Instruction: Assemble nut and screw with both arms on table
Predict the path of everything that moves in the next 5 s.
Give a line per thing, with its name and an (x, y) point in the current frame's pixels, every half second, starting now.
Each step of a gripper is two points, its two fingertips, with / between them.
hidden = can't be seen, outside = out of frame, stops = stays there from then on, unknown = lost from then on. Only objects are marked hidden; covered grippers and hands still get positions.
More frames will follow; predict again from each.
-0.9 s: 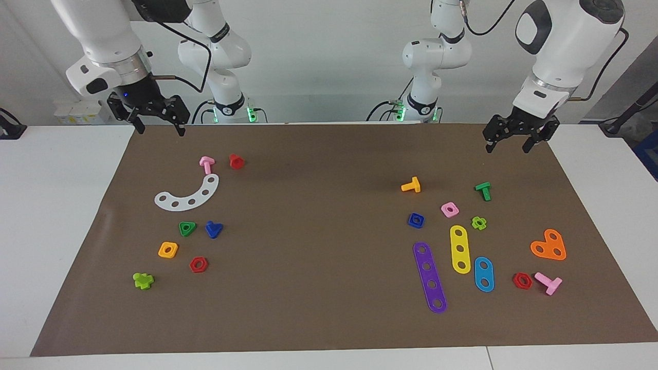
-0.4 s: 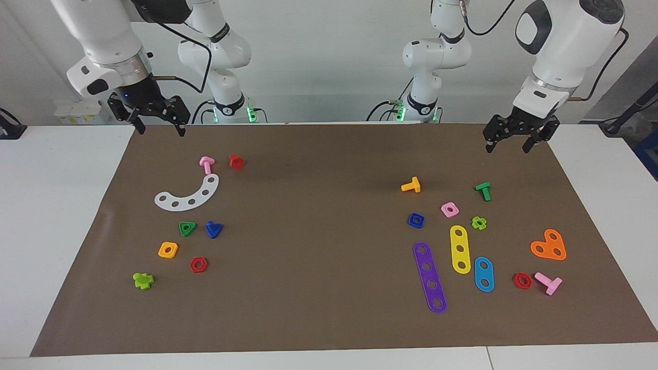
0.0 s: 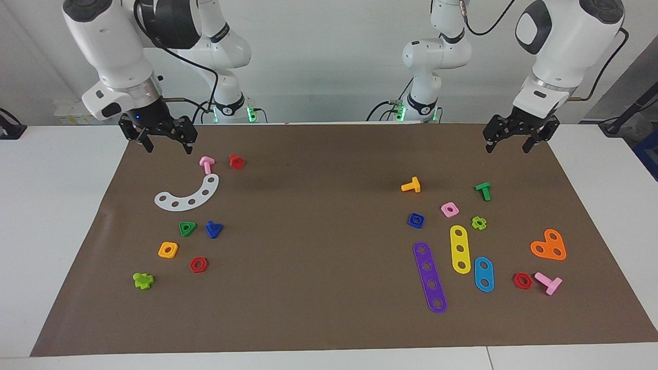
blue triangular-head screw: (214, 229) (214, 229) (214, 229) (214, 229) (214, 229) (212, 230) (235, 225) (311, 218) (352, 222) (357, 226) (356, 229)
robot's left gripper: (492, 149)/(526, 149) (489, 149)/(524, 149) (472, 148)/(505, 150) (443, 184)/(474, 185) (420, 210)/(448, 219) (404, 213)/(429, 225) (407, 213)/(430, 226) (407, 213)/(429, 227) (408, 215)/(427, 227) (412, 218)/(424, 225) (414, 217)/(427, 223)
robot's right gripper: (152, 149)/(188, 151) (183, 210)/(217, 207) (197, 228)/(226, 221) (204, 228)/(219, 224) (204, 228)/(217, 224) (208, 227)/(213, 226) (226, 223)/(232, 222) (316, 214)/(322, 213) (353, 220)/(359, 220) (354, 224)/(359, 224) (345, 226)/(364, 226)

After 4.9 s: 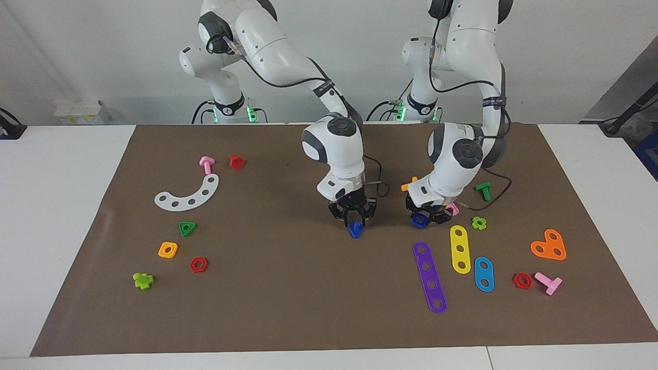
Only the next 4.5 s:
blue square nut: (419, 220) (414, 220) (382, 217) (358, 220) (356, 222) stops
robot's left gripper: (414, 217)/(427, 224) (404, 219)/(419, 221) (367, 215)/(382, 215) (351, 218)/(366, 218) (351, 221)/(365, 220) (348, 224)/(362, 224) (347, 227)/(365, 226) (364, 229)/(393, 225) (458, 206)/(489, 203) (479, 166)/(512, 166)
robot's right gripper: (348, 226)/(362, 226) (288, 213)/(320, 216) (202, 197)/(238, 201) (154, 154)/(191, 158) (147, 139)/(183, 143) stops

